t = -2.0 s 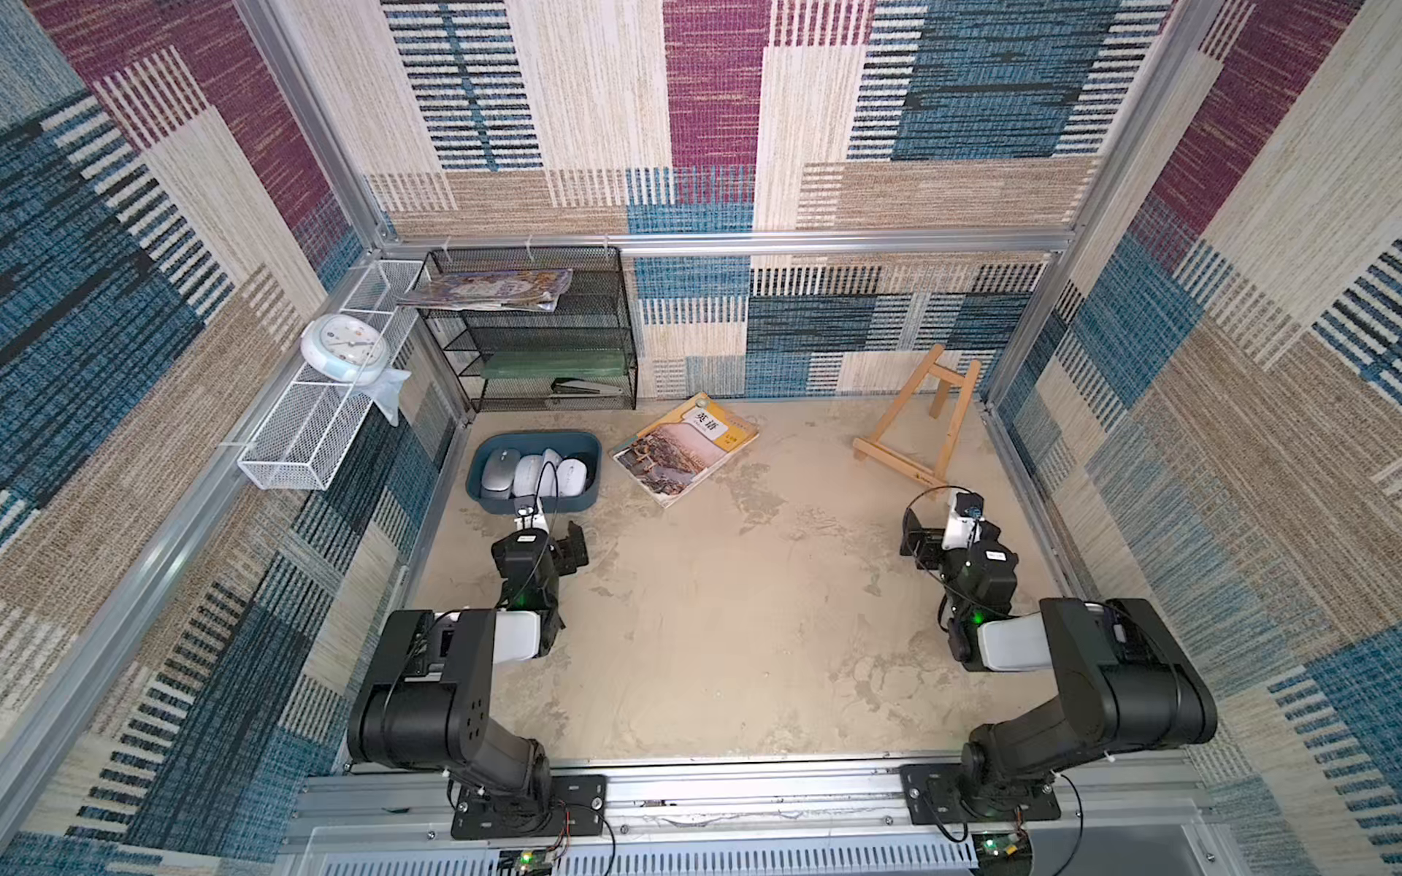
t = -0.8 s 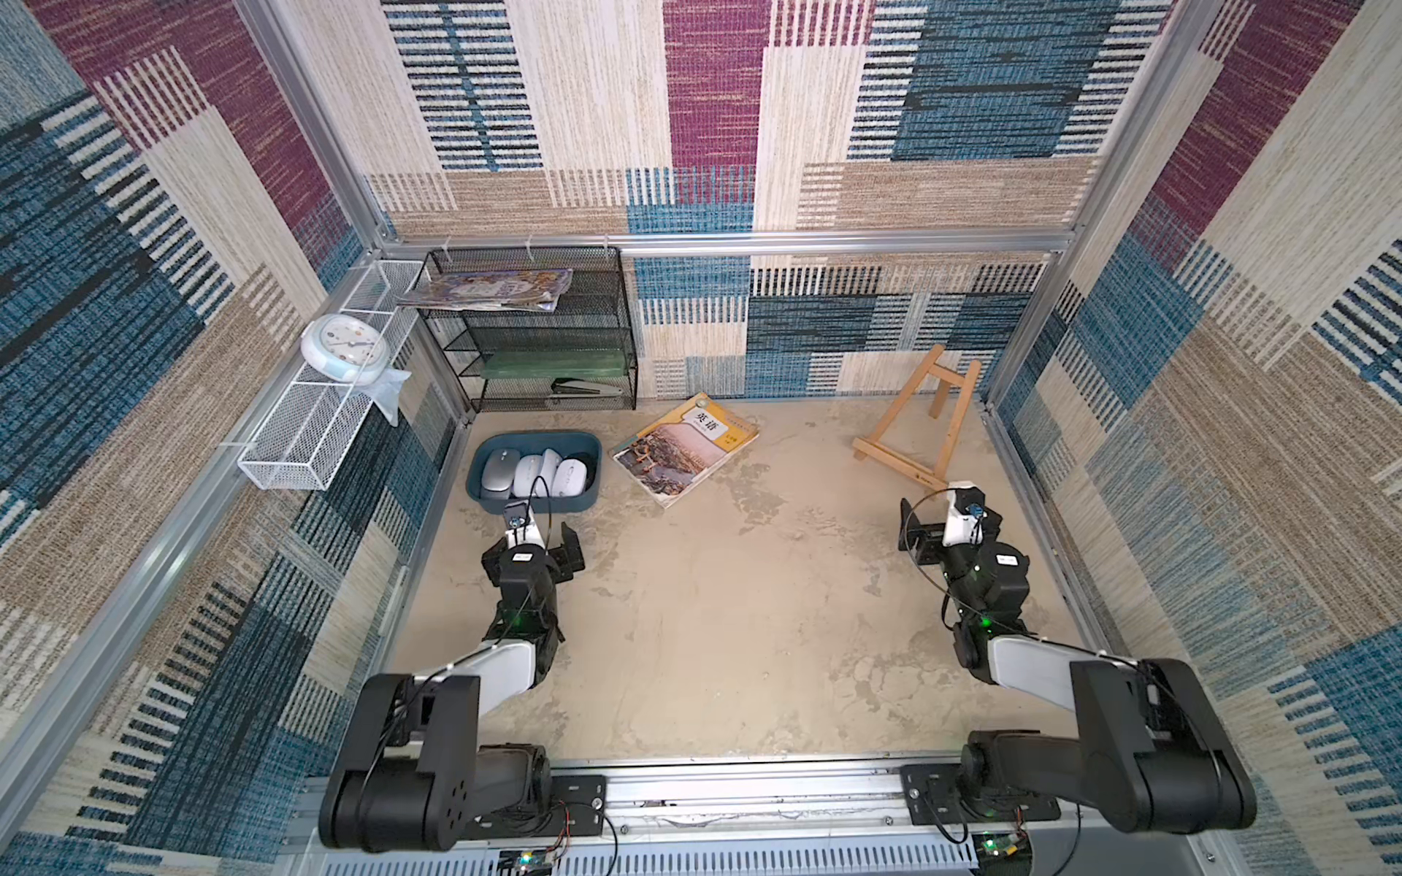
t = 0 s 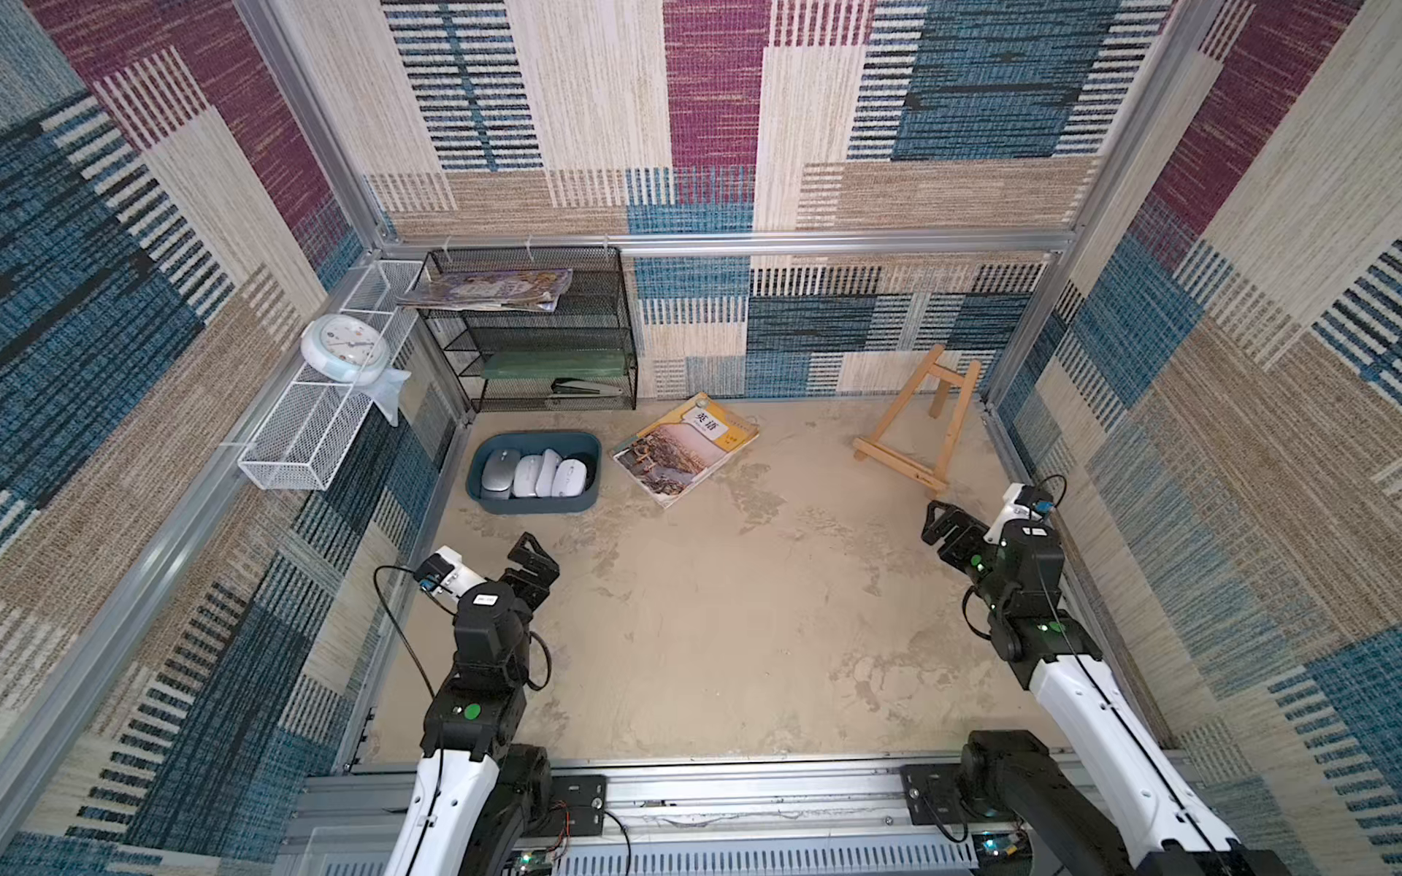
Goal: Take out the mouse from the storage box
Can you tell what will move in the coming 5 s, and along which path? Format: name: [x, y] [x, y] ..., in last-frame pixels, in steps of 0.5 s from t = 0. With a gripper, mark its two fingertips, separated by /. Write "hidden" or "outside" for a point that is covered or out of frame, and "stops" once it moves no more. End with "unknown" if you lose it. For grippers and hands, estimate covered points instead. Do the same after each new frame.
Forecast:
teal storage box: [534, 471] [534, 471] [534, 471] [534, 471] [534, 471] [539, 473] [552, 488] [567, 504] [569, 506] [602, 538] [661, 579]
silver mouse: [500, 471] [500, 471] hidden hidden hidden [504, 471] [521, 477] hidden hidden [575, 519] [622, 561]
rounded white mouse: [569, 477] [569, 477] hidden hidden hidden hidden [581, 502] [594, 523] [598, 526] [628, 562] [694, 600]
robot's left gripper: [491, 579]/[530, 536] [533, 498]/[582, 467] [572, 479]/[619, 462] [584, 488]/[626, 475] [593, 485]/[630, 474] [600, 487]/[635, 478] [611, 511]/[642, 502] [623, 523]/[656, 512] [635, 530]/[666, 521] [661, 574]/[694, 570] [735, 611]/[773, 612]
robot's right gripper: [933, 503]/[979, 531] [916, 525]/[961, 551] [915, 522]/[960, 548] [917, 523]/[962, 549] [915, 524]/[960, 550] [913, 523]/[959, 548] [903, 524]/[950, 545] [896, 525]/[945, 544] [891, 523]/[940, 542] [875, 522]/[925, 536] [875, 523]/[926, 537]

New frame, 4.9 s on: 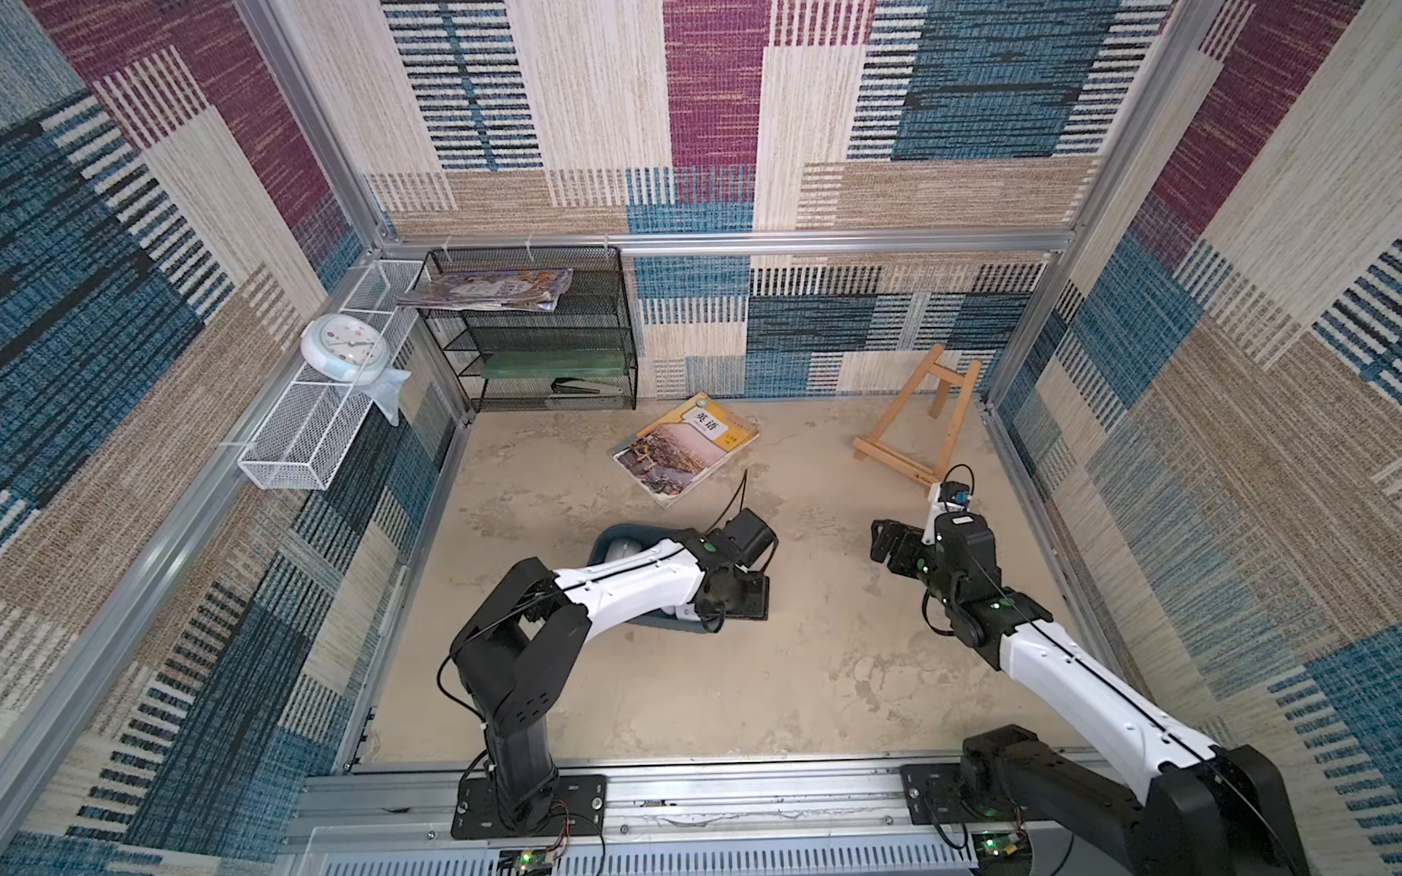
teal storage box: [659, 578] [673, 583] [673, 583] [673, 583] [699, 577] [715, 576] [734, 565] [747, 557] stops
silver mouse: [622, 561] hidden [631, 574] [631, 574] [657, 574] [673, 574] [691, 564] [703, 557] stops
rounded white mouse: [692, 600] [708, 600] [708, 600] [708, 600] [740, 591] [758, 587] [779, 577] [793, 571] stops
slim white mouse: hidden [683, 587] [683, 587] [683, 587] [712, 581] [728, 578] [747, 569] [760, 562] stops
flat white mouse: hidden [659, 585] [659, 585] [659, 585] [688, 581] [702, 578] [721, 569] [734, 562] stops
grey mouse: hidden [624, 591] [624, 591] [624, 591] [653, 591] [667, 589] [686, 578] [699, 570] stops
black mouse: hidden hidden [716, 580] [716, 580] hidden [754, 567] [770, 558] [781, 551] stops
robot's left gripper: [727, 608]/[764, 609] [679, 568]/[734, 564] [559, 601]/[606, 568] [598, 591]/[634, 561] [628, 597]/[666, 571] [637, 592]/[676, 567] [662, 583]/[699, 561] [686, 560]/[723, 538] [645, 563]/[693, 540] [672, 539]/[729, 540] [694, 541]/[744, 551]
robot's right gripper: [874, 523]/[925, 537] [857, 528]/[906, 539] [778, 549]/[824, 554] [721, 568]/[762, 571] [720, 559]/[763, 563] [756, 563]/[801, 571] [753, 555]/[796, 563] [775, 535]/[818, 549] [796, 528]/[841, 542] [828, 537]/[873, 543] [846, 557]/[896, 559]

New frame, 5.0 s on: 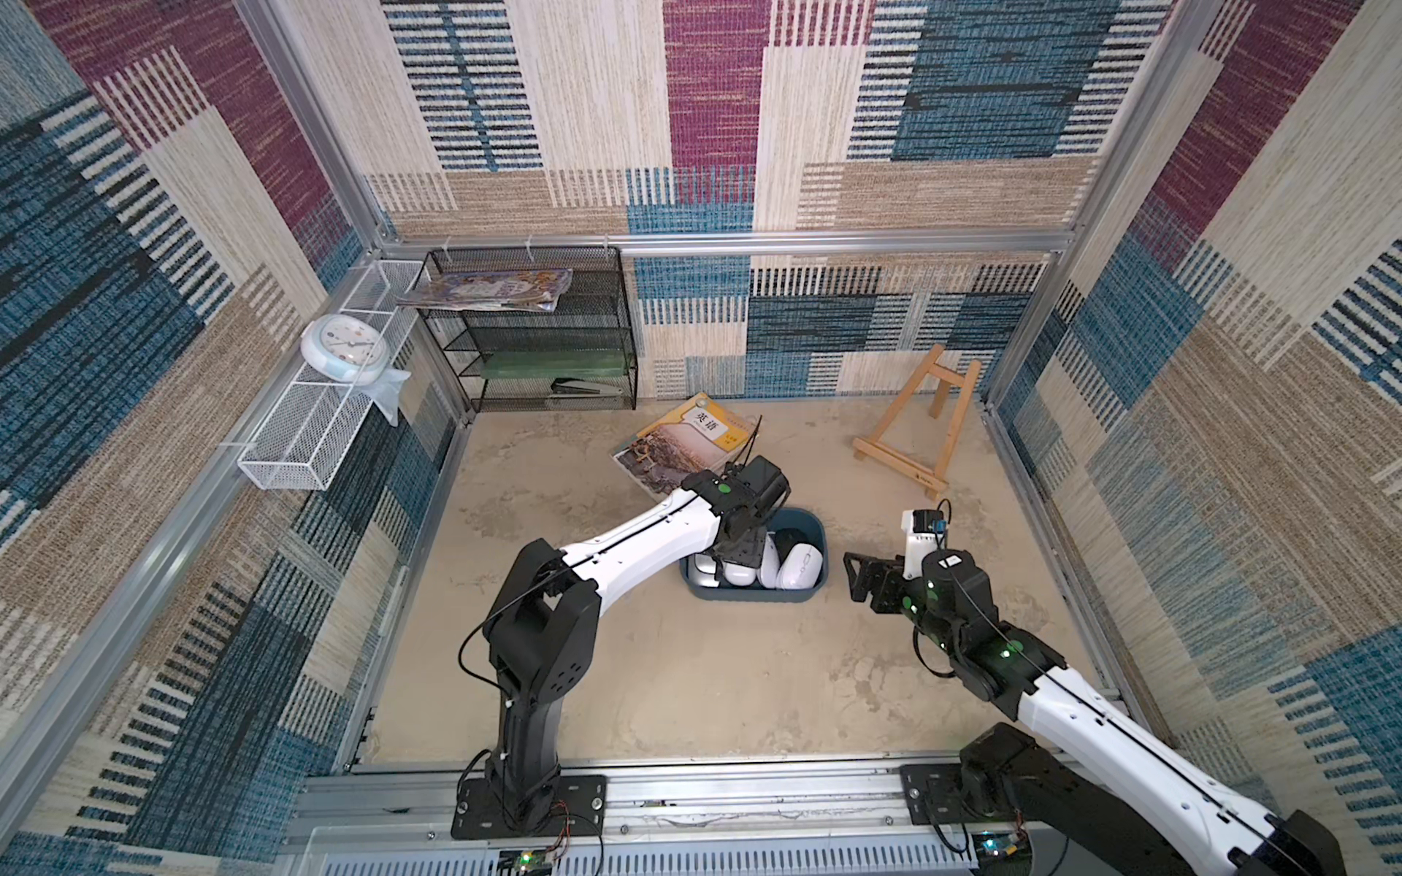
silver mouse: [712, 550] [712, 550] [712, 550] [712, 550] [714, 549] [718, 548] [719, 550] [704, 555] [659, 567] [613, 580] [605, 586]
robot's left gripper: [693, 540]/[745, 551] [698, 541]/[742, 549] [695, 548]/[736, 554] [697, 544]/[740, 549] [699, 542]/[740, 546] [699, 543]/[739, 542] [706, 544]/[737, 542] [694, 553]/[728, 552] [642, 553]/[676, 548] [596, 579]/[629, 568] [588, 588]/[619, 577]
robot's right gripper: [845, 556]/[895, 559] [851, 558]/[901, 560] [850, 560]/[900, 562] [847, 561]/[897, 563] [847, 560]/[897, 563] [847, 560]/[897, 562] [845, 554]/[896, 556] [839, 549]/[888, 552] [831, 546]/[879, 550] [814, 533]/[862, 538] [790, 523]/[838, 526]

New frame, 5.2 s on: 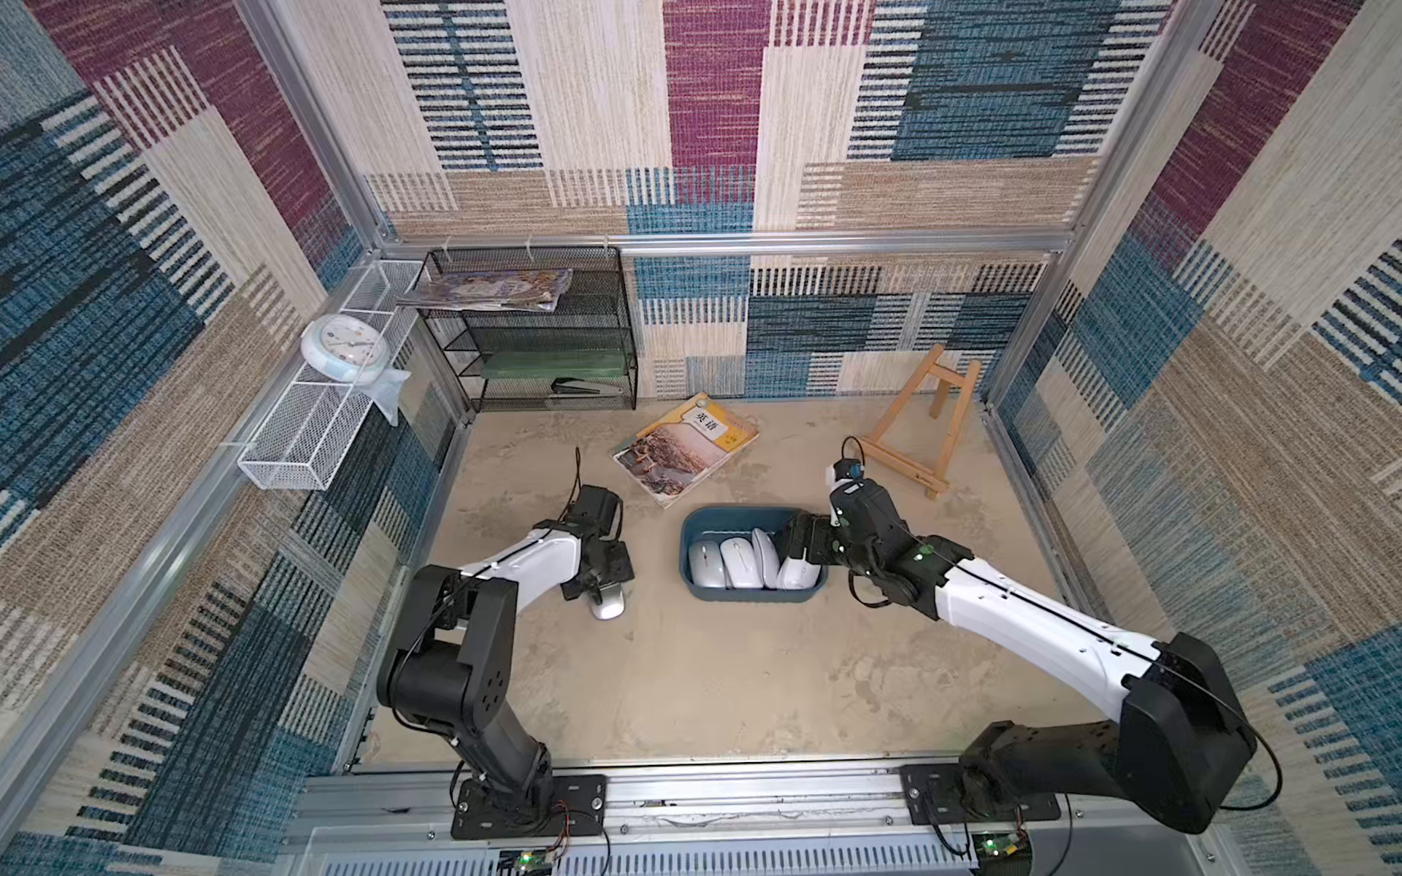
rounded white mouse: [800, 567] [800, 567] [800, 567] [800, 567] [800, 567] [800, 567] [797, 567] [791, 565] [782, 565] [755, 565] [710, 596]
robot's left gripper: [584, 586]/[622, 573] [575, 592]/[625, 572] [571, 580]/[623, 556] [636, 585]/[687, 570] [754, 567]/[799, 568] [778, 571]/[820, 575] [784, 577]/[816, 582] [788, 571]/[806, 574] [778, 568]/[796, 570] [759, 557]/[776, 557] [707, 600]/[725, 600]
robot's right gripper: [785, 525]/[834, 528] [786, 522]/[835, 525] [796, 530]/[846, 532] [805, 549]/[856, 549] [826, 553]/[876, 551] [842, 562]/[893, 561] [840, 566]/[892, 565] [837, 567]/[888, 566] [834, 565]/[885, 564] [830, 559]/[882, 558] [821, 555]/[871, 554]

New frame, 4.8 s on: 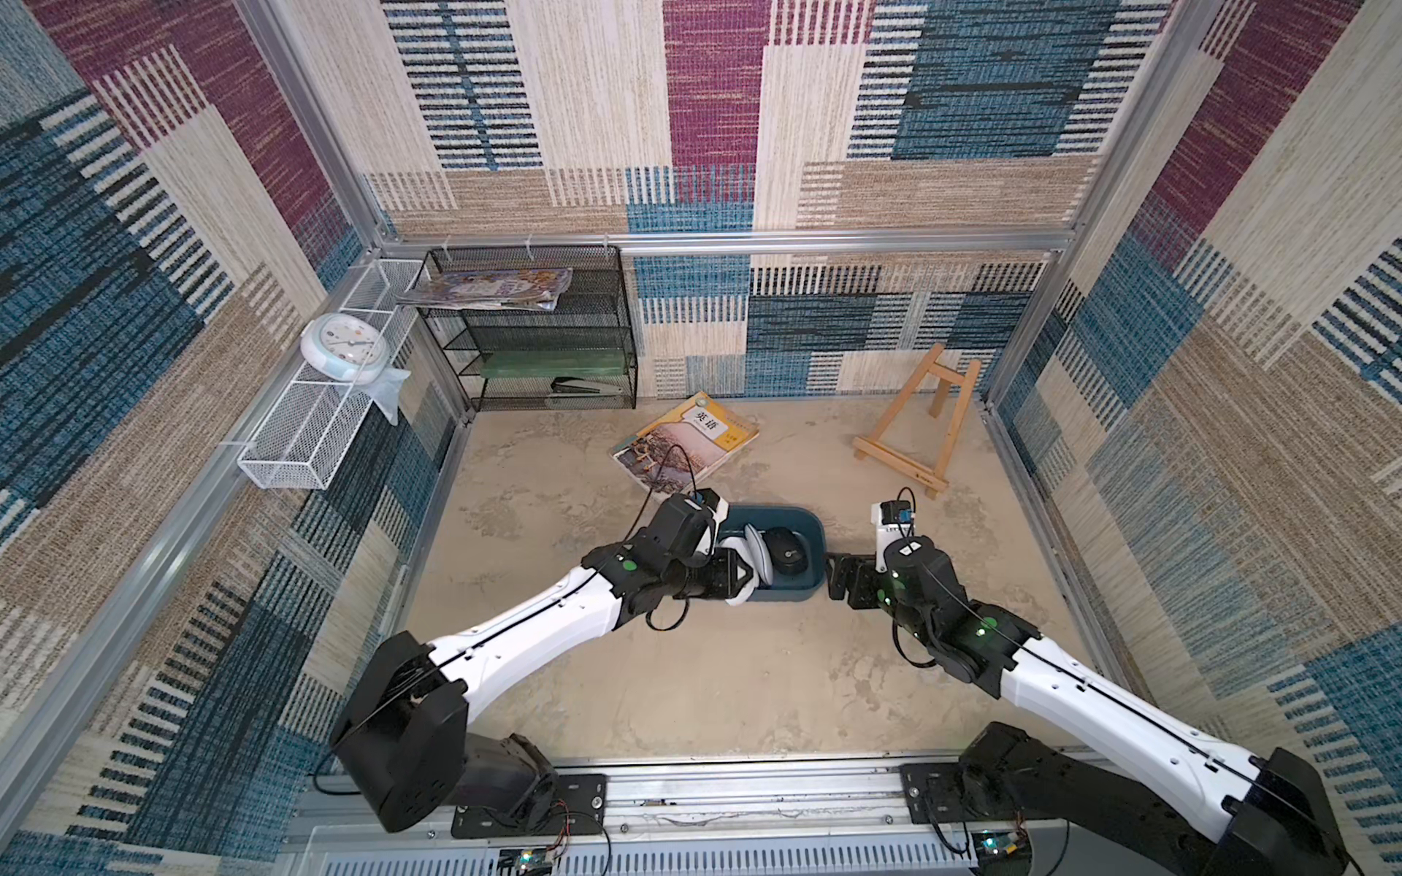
rounded white mouse: [736, 572] [670, 633] [646, 670] stops
robot's left gripper: [733, 575]/[751, 574] [670, 637]/[687, 635] [648, 677]/[663, 668] [629, 675]/[664, 653] [554, 632]/[607, 604] [530, 626]/[587, 604] stops
robot's right gripper: [824, 557]/[875, 556] [812, 555]/[861, 555] [801, 550]/[849, 550] [789, 551]/[837, 549] [779, 546]/[828, 542] [748, 547]/[794, 539] [742, 557]/[774, 547] [751, 548]/[762, 544] [750, 547]/[762, 543] [756, 529]/[769, 526] [798, 502]/[812, 499]

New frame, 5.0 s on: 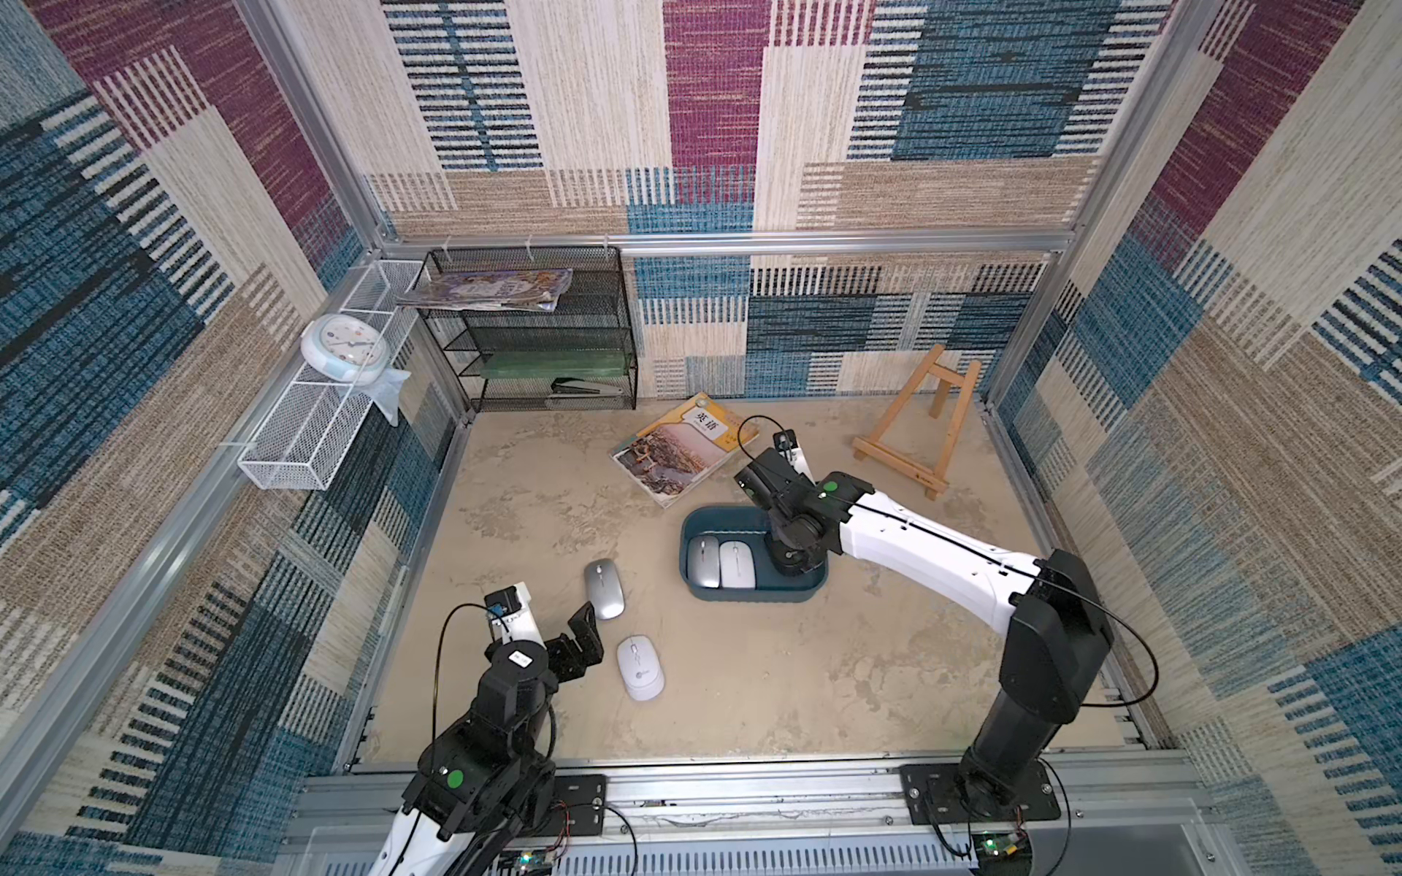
robot's left gripper: [533, 623]/[590, 606] [533, 623]/[590, 606] [533, 623]/[590, 606] [530, 623]/[586, 605] [531, 624]/[588, 606] [532, 621]/[589, 596] [586, 572]/[642, 551] [713, 543]/[764, 535] [753, 548]/[802, 542] [762, 554]/[809, 547] [767, 553]/[807, 547]
robot's right gripper: [798, 502]/[812, 499] [876, 513]/[890, 512] [876, 527]/[889, 526] [863, 534]/[887, 531] [854, 514]/[885, 512] [867, 511]/[904, 512] [865, 529]/[904, 532] [863, 550]/[900, 555] [867, 571]/[909, 577] stops

